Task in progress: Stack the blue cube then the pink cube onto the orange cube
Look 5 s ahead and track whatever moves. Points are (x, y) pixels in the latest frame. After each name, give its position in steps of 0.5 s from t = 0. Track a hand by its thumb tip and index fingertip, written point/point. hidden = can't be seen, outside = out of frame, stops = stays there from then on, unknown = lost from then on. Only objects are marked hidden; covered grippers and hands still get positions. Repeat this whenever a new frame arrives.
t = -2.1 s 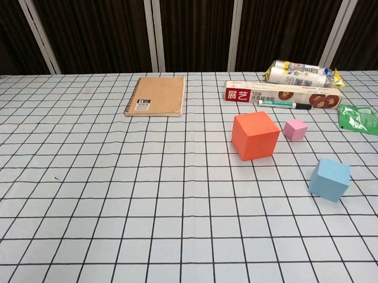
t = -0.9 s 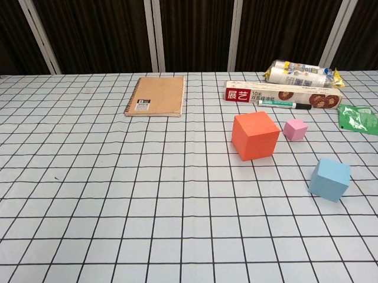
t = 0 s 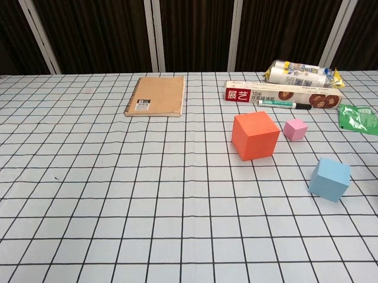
blue cube: (330, 180) (330, 180) (330, 180) (330, 180) (330, 180) (330, 180) (330, 180) (329, 180) (329, 181) (328, 181) (332, 166)
robot hand with orange fingertips: outside outside (357, 188)/(352, 129) (342, 185)/(337, 133) (337, 187)/(333, 143) (333, 192)/(330, 150) (333, 193)/(331, 157) (330, 191)/(329, 160) (326, 190)/(327, 162) (325, 187)/(326, 162) (330, 174)/(329, 147)

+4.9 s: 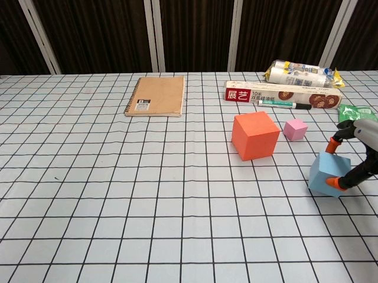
blue cube: (330, 174) (341, 135) (334, 107) (298, 107) (278, 94) (258, 97) (246, 99) (249, 105) (254, 106) (256, 108) (258, 110)
robot hand with orange fingertips: (327, 181)/(328, 155) (341, 144)/(333, 117) (339, 116)/(321, 92) (305, 115)/(282, 96) (284, 99)/(265, 80) (262, 101)/(246, 81) (249, 104)/(235, 84) (253, 109)/(239, 90) (257, 111)/(243, 92) (259, 112)/(246, 93) (260, 114)/(247, 95)

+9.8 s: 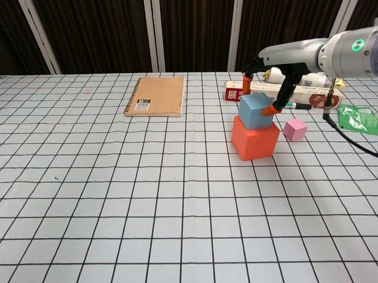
robot hand with orange fingertips: (262, 113)/(246, 94) (263, 110)/(246, 94) (265, 111)/(244, 93) (266, 113)/(243, 91) (268, 114)/(245, 92) (280, 116)/(258, 95) (301, 119)/(279, 100) (307, 126)/(286, 108) (303, 131)/(284, 116) (301, 133)/(286, 121) (300, 134)/(289, 124)

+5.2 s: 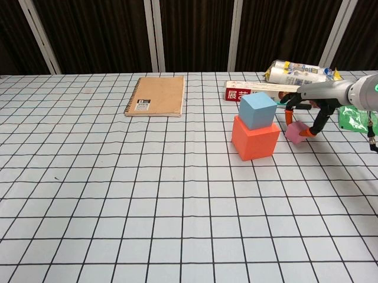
pink cube: (297, 132) (294, 128) (308, 107) (330, 73) (323, 55) (288, 76) (269, 79) (267, 85) (263, 88) (258, 89) (259, 89)
robot hand with orange fingertips: (299, 134)/(289, 126) (296, 128)/(287, 121) (311, 107)/(301, 100) (331, 72)/(321, 65) (323, 53)/(313, 46) (284, 73)/(278, 66) (264, 76)/(260, 69) (263, 82)/(258, 74) (258, 85)/(253, 77) (253, 86)/(248, 79) (253, 86)/(249, 79)

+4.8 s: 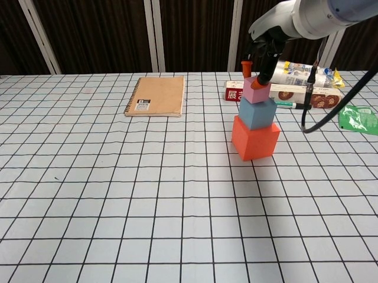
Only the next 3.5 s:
robot hand with orange fingertips: (252, 86)/(247, 79) (256, 87)/(252, 79) (257, 87)/(253, 80) (257, 86)/(252, 80) (257, 83)/(248, 74) (269, 78)/(251, 55) (309, 52)/(289, 22) (343, 21)/(331, 0)

